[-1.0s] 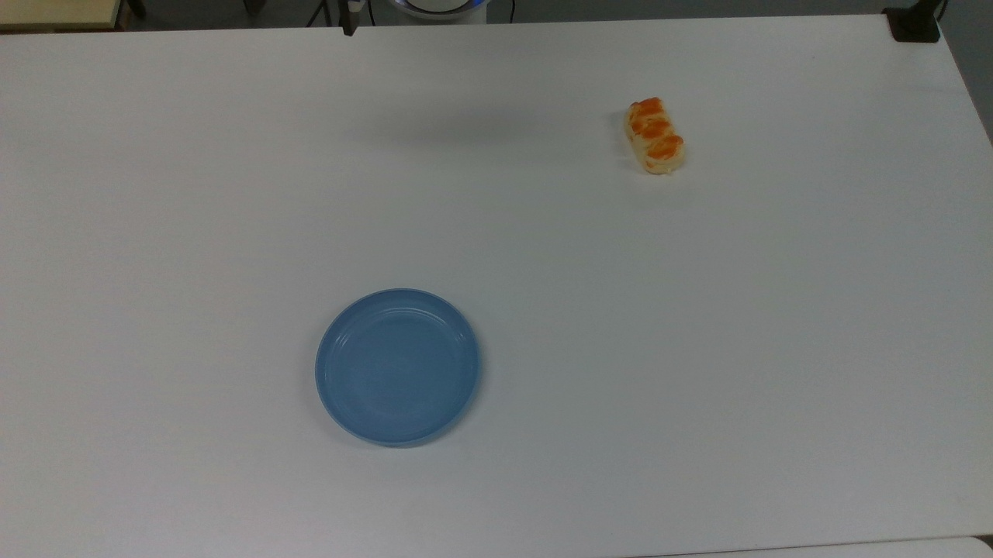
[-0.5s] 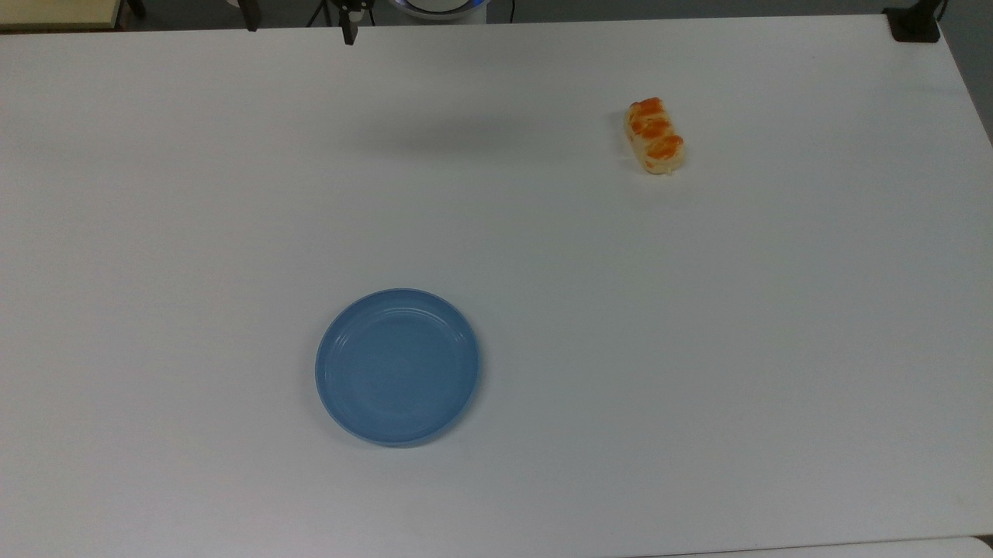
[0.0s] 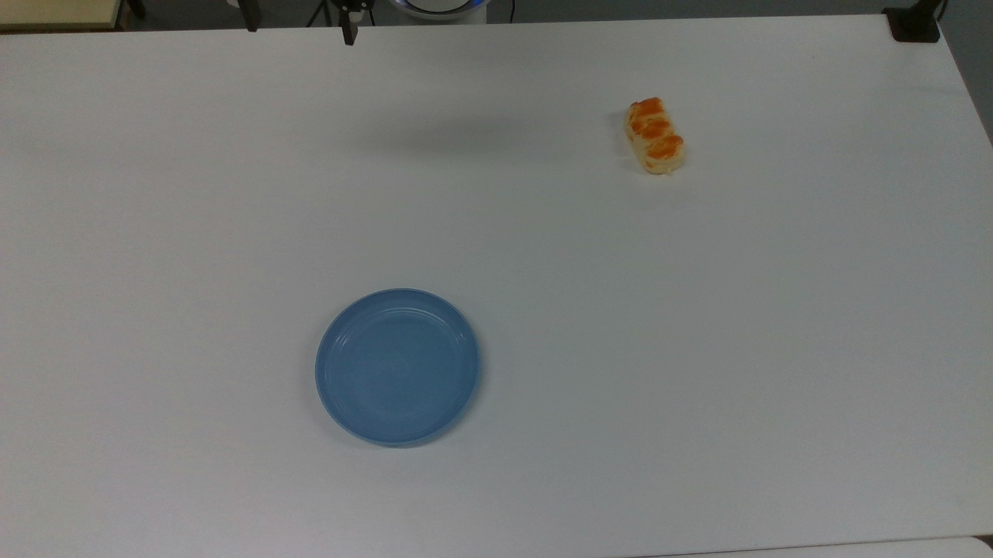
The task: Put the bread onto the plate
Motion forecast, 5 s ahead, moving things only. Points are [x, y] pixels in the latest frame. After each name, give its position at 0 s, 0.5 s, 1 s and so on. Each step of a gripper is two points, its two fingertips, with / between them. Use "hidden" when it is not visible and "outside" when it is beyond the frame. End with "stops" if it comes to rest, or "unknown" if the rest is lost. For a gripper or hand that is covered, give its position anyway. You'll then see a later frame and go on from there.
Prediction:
gripper: [256, 28]/[345, 41] [256, 30]/[346, 43] [254, 31]/[344, 44] [254, 31]/[343, 44] [272, 34]/[362, 44] [470, 43]/[557, 38] [584, 43]/[656, 25] [630, 82]/[692, 65] [642, 112]/[698, 101] [633, 142]/[687, 137] [651, 147]/[675, 146]

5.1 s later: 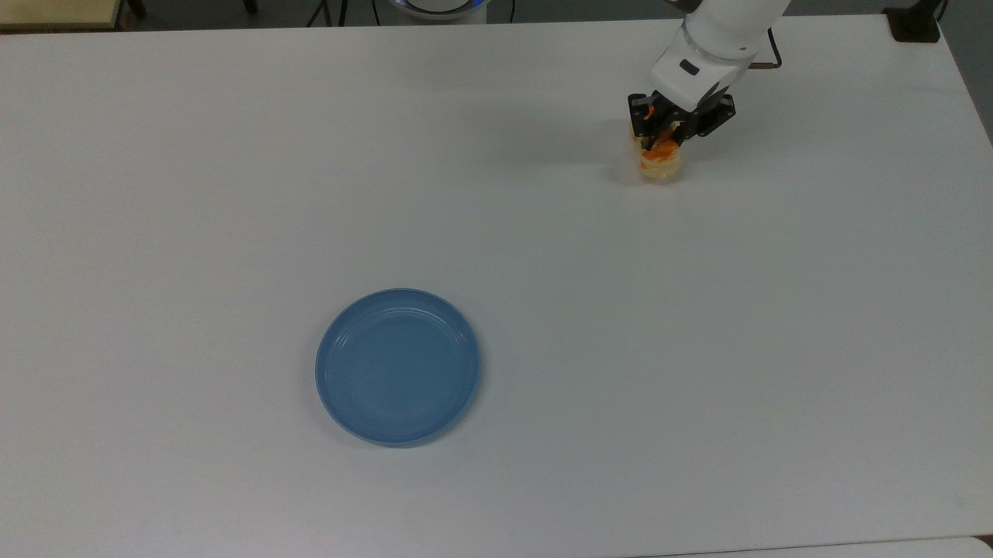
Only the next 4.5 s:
toasted bread: [656, 143] [587, 162] [451, 214] [426, 319] [405, 355] [397, 366] stops
gripper: [649, 147]/[673, 147] [582, 159]/[612, 163] [437, 220]/[469, 227] [400, 340]/[430, 348] [383, 365]/[412, 374] [363, 359]/[424, 377] [325, 322]/[398, 352] [248, 64]/[322, 106] outside outside/[333, 10]

